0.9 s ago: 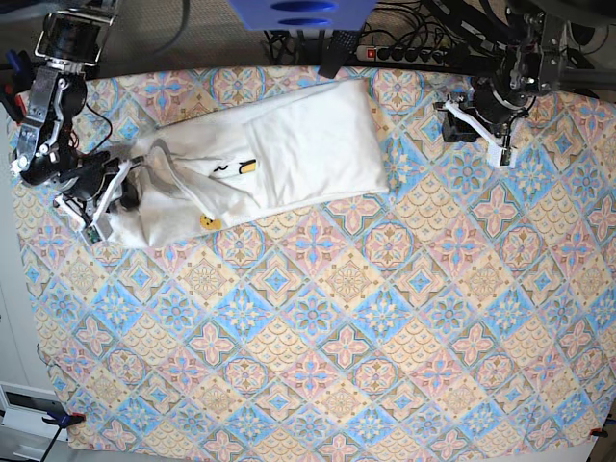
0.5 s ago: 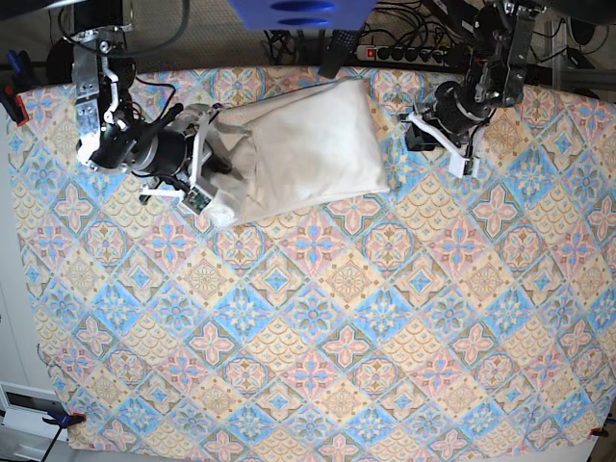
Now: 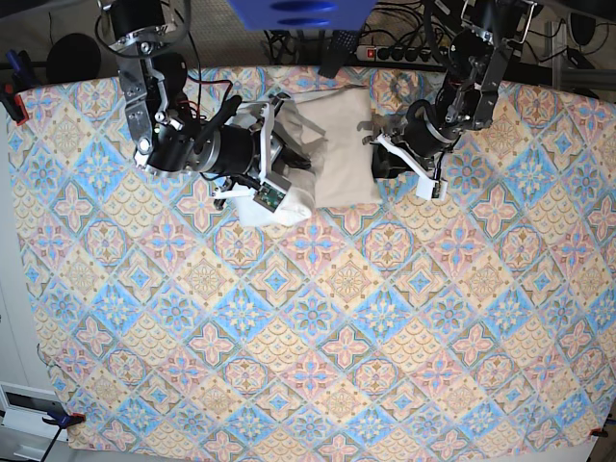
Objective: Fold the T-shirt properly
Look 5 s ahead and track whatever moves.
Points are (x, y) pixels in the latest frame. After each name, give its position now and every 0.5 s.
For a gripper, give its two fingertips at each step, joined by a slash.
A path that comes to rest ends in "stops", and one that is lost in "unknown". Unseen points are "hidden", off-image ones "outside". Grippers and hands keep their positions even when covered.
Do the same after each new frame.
robot's left gripper: (380, 164)/(372, 163) (371, 172)/(362, 172) (388, 167)/(380, 166) (414, 176)/(405, 174) (382, 143)/(373, 141) (400, 140)/(357, 128) (349, 125)/(343, 123) (348, 111)/(346, 111) (362, 115)/(356, 113) (403, 124)/(381, 119) (388, 87)/(366, 83)
robot's right gripper: (294, 154)/(292, 157) (313, 157)/(303, 172) (303, 176)/(288, 197) (271, 182)/(264, 191) (268, 182)/(262, 190) (269, 183)/(262, 191) (269, 183)/(262, 191) (269, 183)/(263, 191) (271, 185)/(264, 194) (299, 202)/(293, 210) (279, 190)/(273, 198)

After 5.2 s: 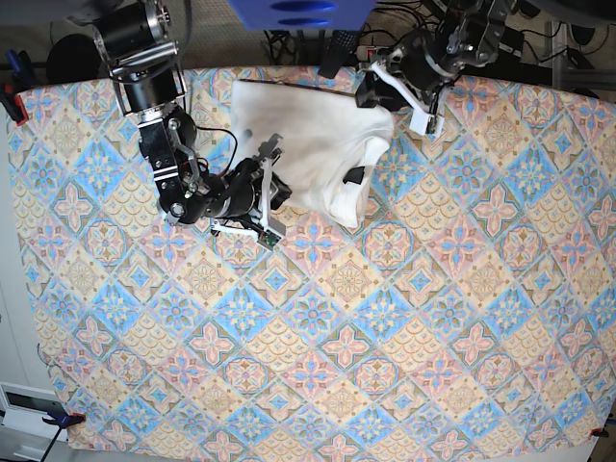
white T-shirt: (307, 147) (291, 158) (274, 194) (270, 212) (270, 214) (269, 214) (203, 221) (167, 226) (160, 226) stops
robot's left gripper: (377, 101)/(355, 97) (357, 150)/(337, 147) (334, 215)/(314, 211) (334, 254)/(314, 253) (452, 219)/(432, 225) (461, 195)/(440, 199) (460, 195)/(439, 199) (459, 193)/(438, 198) (458, 151)/(436, 153) (464, 58)/(454, 58) (472, 9)/(470, 9)
robot's right gripper: (276, 184)/(271, 191) (228, 196)/(224, 200) (204, 181)/(200, 185) (265, 154)/(262, 159) (325, 196)/(322, 201) (332, 190)/(329, 192) (250, 203)/(247, 205) (216, 211)/(213, 212) (187, 197)/(183, 198) (123, 79)/(119, 80) outside

